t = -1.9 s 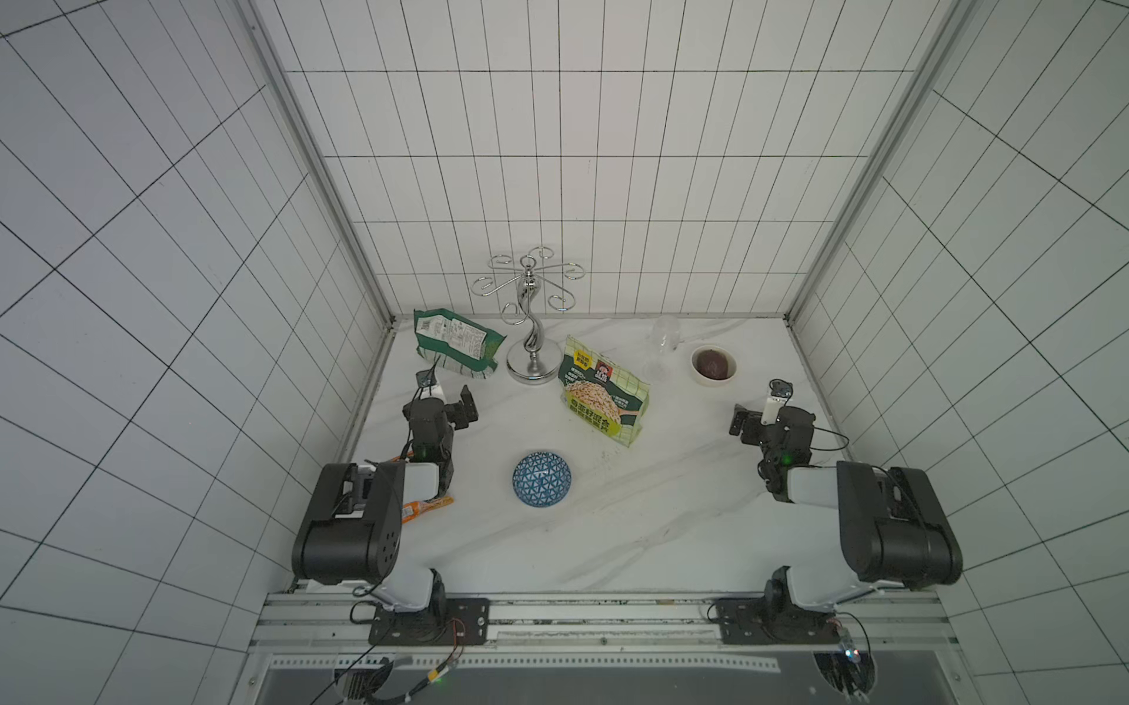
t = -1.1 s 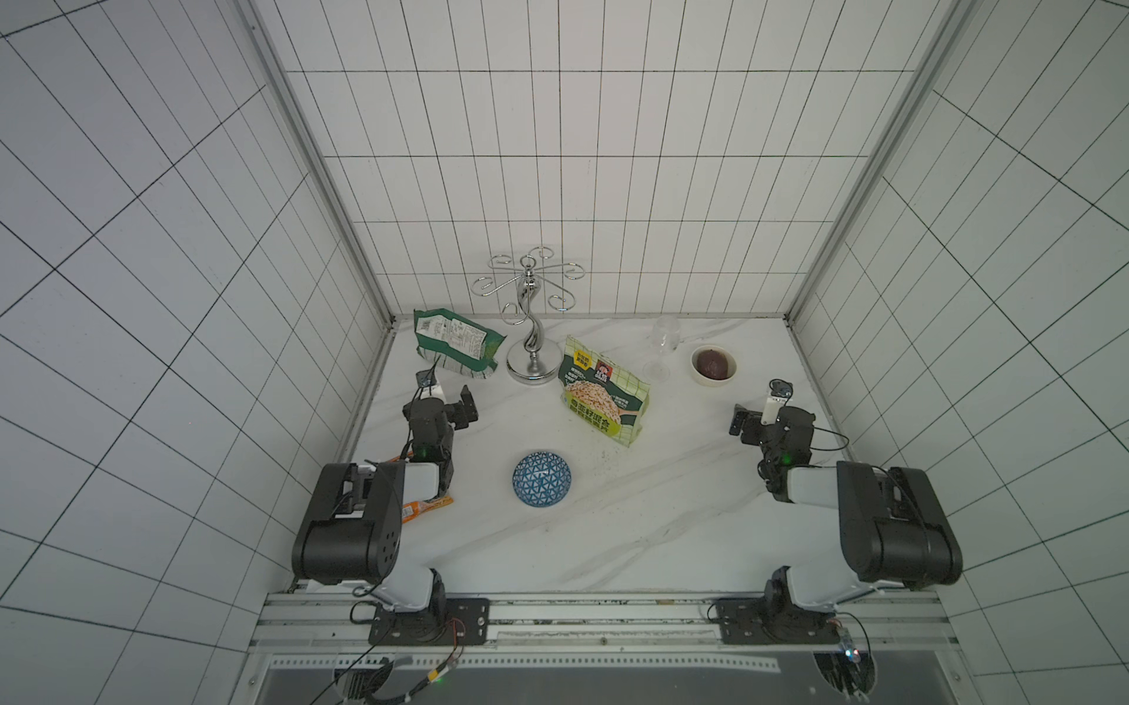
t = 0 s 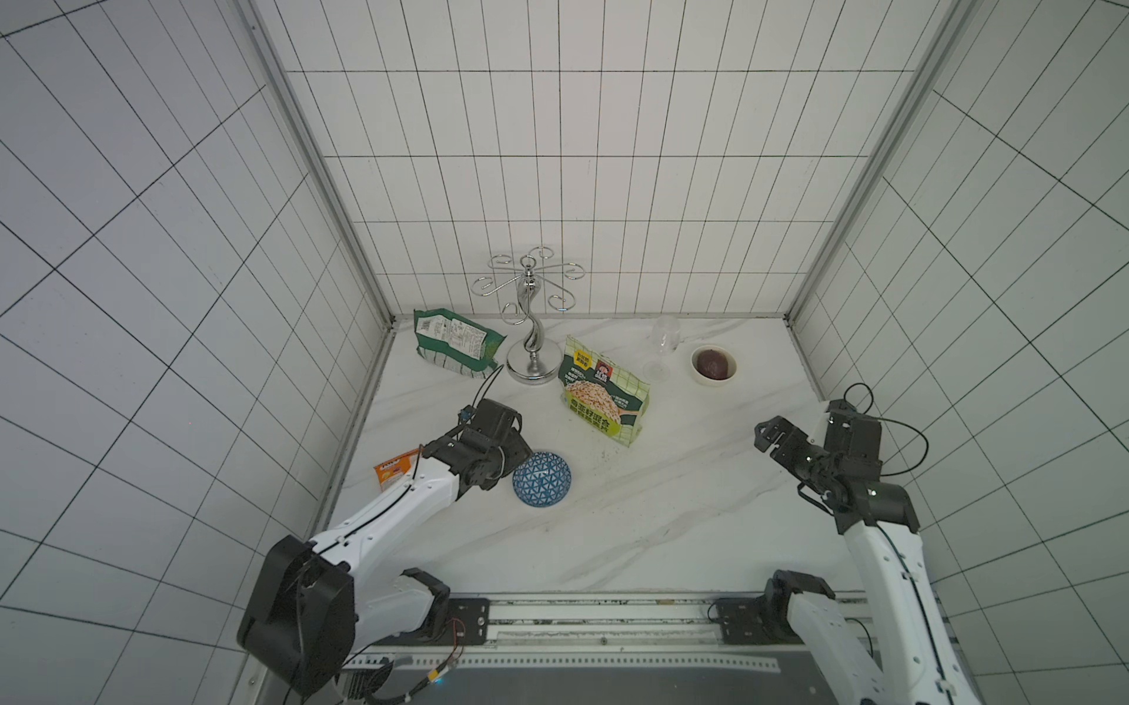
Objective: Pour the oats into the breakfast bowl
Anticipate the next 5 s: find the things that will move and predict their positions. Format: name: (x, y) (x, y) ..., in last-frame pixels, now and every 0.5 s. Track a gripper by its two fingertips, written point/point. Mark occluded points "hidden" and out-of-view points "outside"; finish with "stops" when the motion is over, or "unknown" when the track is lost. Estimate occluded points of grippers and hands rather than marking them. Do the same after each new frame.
blue patterned bowl: (542, 478) (549, 480) (550, 481) (559, 476) (592, 458) stops
light green oats bag: (603, 393) (603, 393) (603, 393) (603, 393) (603, 393) (603, 393) (609, 394) (639, 403) (666, 419) (670, 434) (675, 448)
robot's left gripper: (500, 468)/(524, 448) (496, 492)/(515, 476) (505, 485)/(519, 471) (531, 500)/(541, 494) (574, 475)/(580, 472) (540, 471)/(568, 454) (508, 490)/(538, 472) (509, 493)/(539, 475) (527, 478)/(556, 461) (555, 465)/(583, 450) (587, 455)/(617, 442)
robot's right gripper: (756, 427)/(794, 454) (734, 441)/(774, 462) (709, 441)/(752, 454) (697, 437)/(742, 444) (683, 430)/(728, 431) (637, 385)/(679, 372) (615, 372)/(630, 363) (639, 375)/(639, 375) (680, 416)/(680, 416) (673, 436)/(687, 437) (731, 411)/(741, 418)

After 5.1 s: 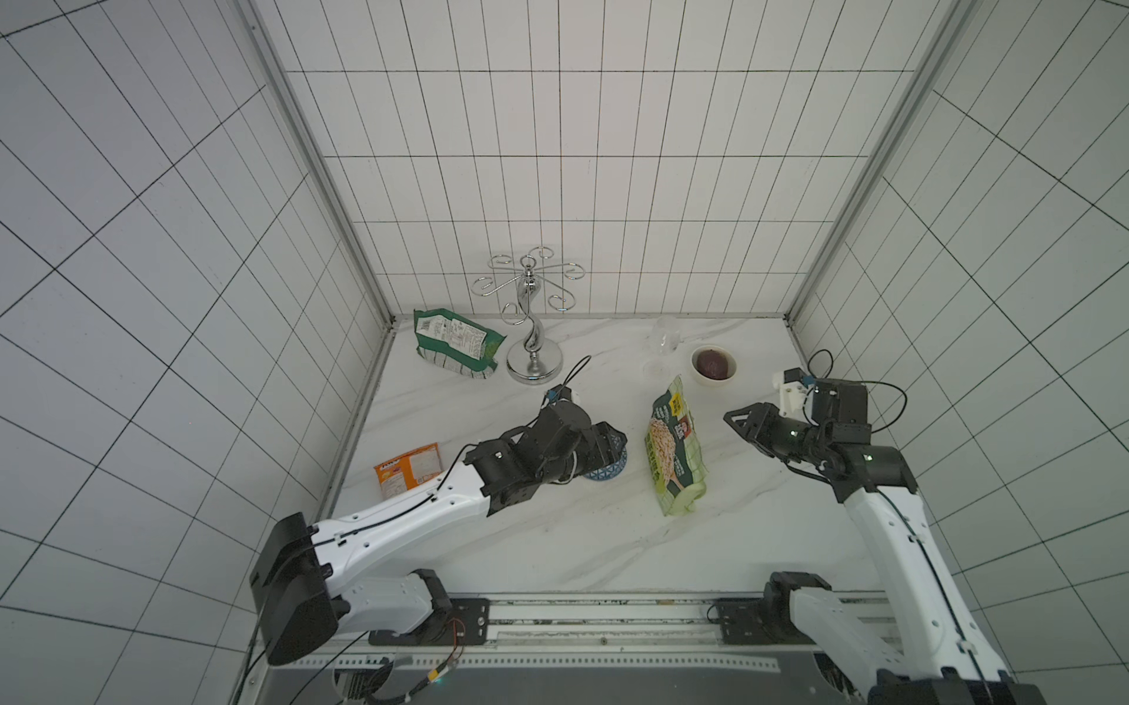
robot's left gripper: (595, 451)/(624, 439) (621, 445)/(646, 435) (622, 444)/(647, 434) (622, 443)/(647, 434) (622, 443)/(647, 433) (622, 443)/(647, 433) (622, 443)/(647, 433) (622, 443)/(647, 433) (636, 437)/(661, 427) (665, 425)/(685, 417) (679, 427)/(693, 422)
robot's right gripper: (724, 415)/(733, 422) (696, 412)/(703, 416) (690, 415)/(696, 418) (692, 416)/(697, 418) (694, 418)/(701, 420) (693, 421)/(698, 422) (691, 422)/(695, 423) (692, 424)/(696, 425) (688, 433)/(694, 433) stops

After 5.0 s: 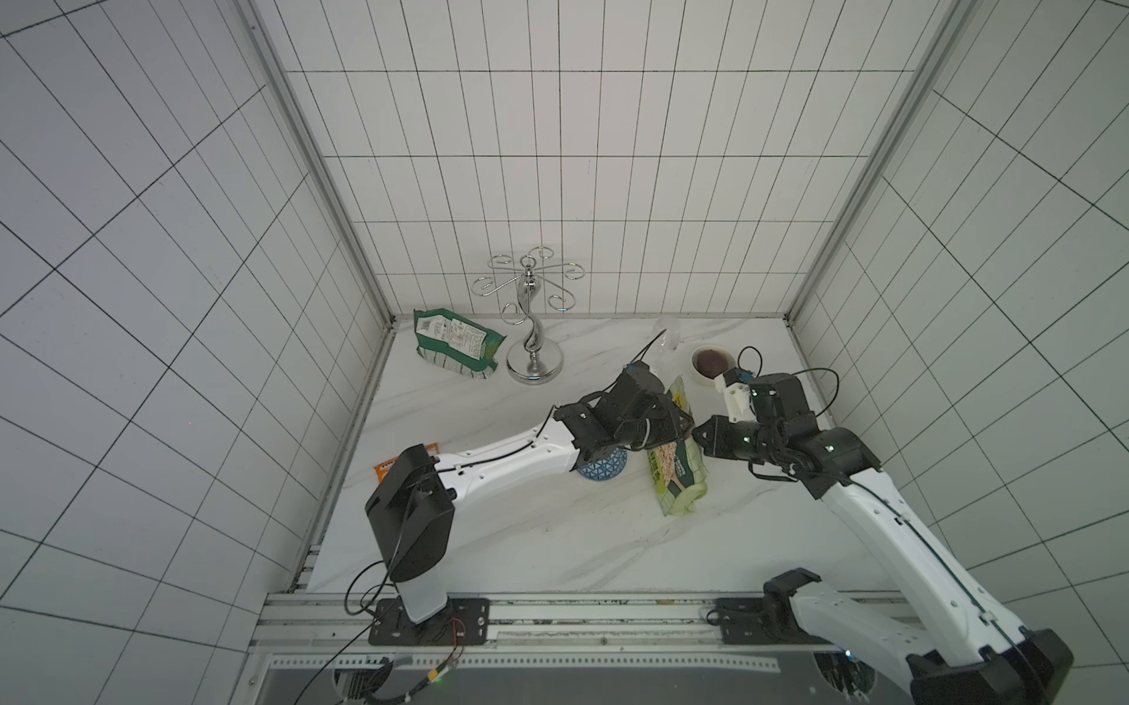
light green oats bag: (676, 451) (676, 451) (677, 451) (677, 449) (677, 449) (678, 449) (680, 443) (682, 431) (679, 428) stops
robot's left gripper: (679, 428)/(693, 423) (684, 429)/(690, 426) (693, 424)/(693, 424) (687, 426)/(688, 426) (680, 422)/(681, 421) (682, 425)/(683, 425) (676, 415)/(677, 414) (669, 400)/(669, 400) (667, 400)/(668, 400) (664, 398)/(665, 397) (659, 396)/(660, 396)
robot's right gripper: (691, 434)/(692, 434) (691, 434)/(692, 434) (695, 434)/(695, 434) (697, 436)/(697, 436) (705, 433)/(705, 433) (688, 432)/(699, 433) (713, 413)/(714, 413) (715, 393)/(715, 393) (700, 400)/(745, 406) (671, 466)/(715, 463) (656, 462)/(697, 456)

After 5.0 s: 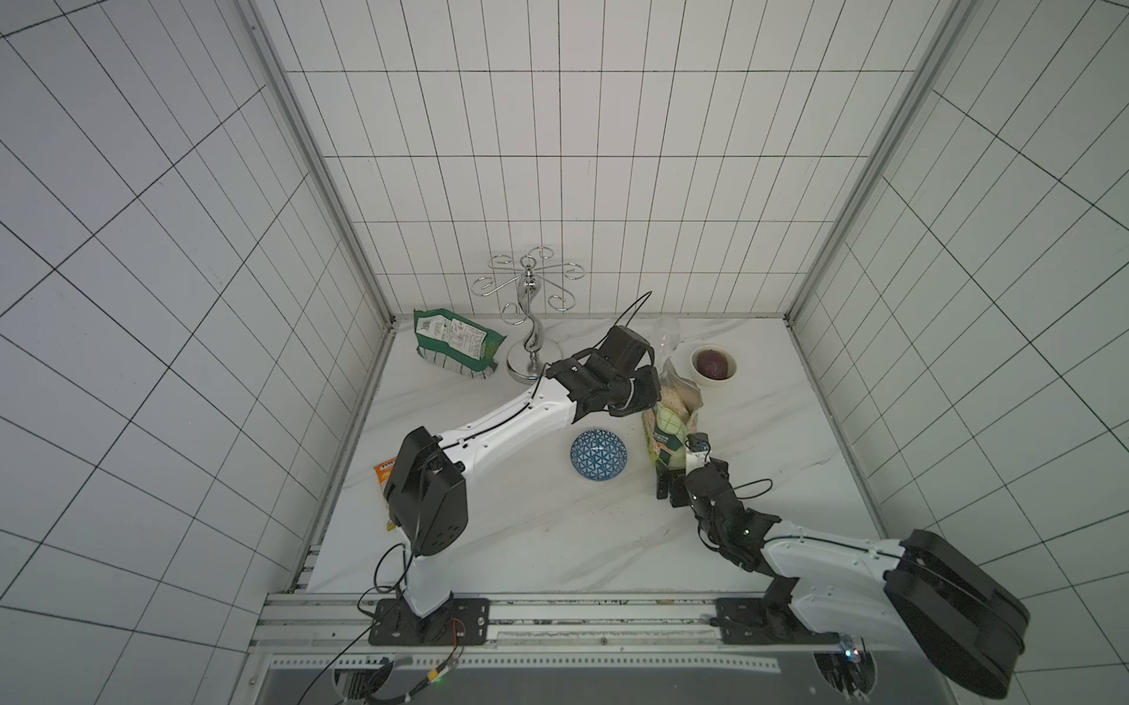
robot's left gripper: (659, 396)/(660, 396) (657, 394)/(658, 394) (651, 391)/(652, 391) (622, 369)/(651, 363) (621, 372)/(646, 367) (623, 387)/(634, 384) (614, 389)/(615, 389) (603, 389)/(621, 386) (575, 396)/(594, 391) (568, 414)/(585, 408) (569, 427)/(585, 420)
robot's right gripper: (656, 463)/(698, 457) (652, 455)/(693, 451) (668, 448)/(672, 447) (674, 456)/(681, 454) (679, 461)/(685, 459) (679, 459)/(686, 456) (682, 454)/(689, 451) (689, 458)/(695, 453) (700, 457)/(705, 450) (707, 453)/(710, 445) (702, 447)/(703, 439)

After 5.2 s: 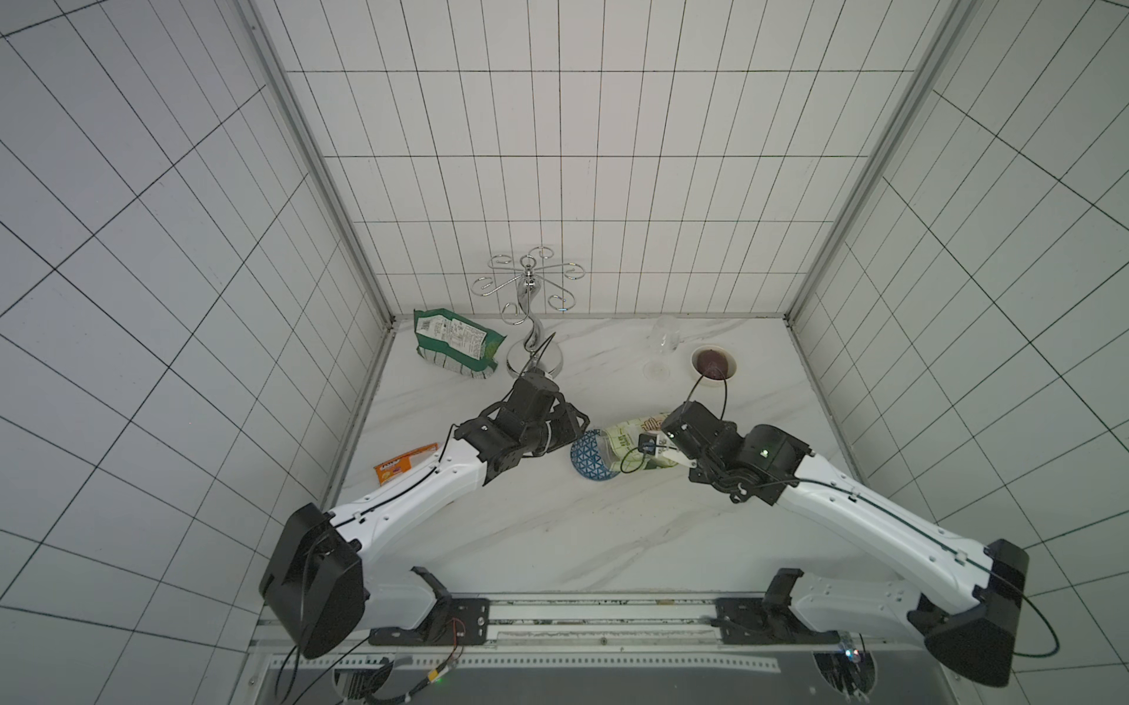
robot's right gripper: (700, 442)/(701, 434) (702, 436)/(701, 428) (698, 434)/(697, 427) (695, 429)/(693, 422) (693, 420)/(691, 412) (689, 415)/(686, 408) (686, 416)/(683, 409) (683, 414)/(680, 407) (680, 412)/(677, 405) stops

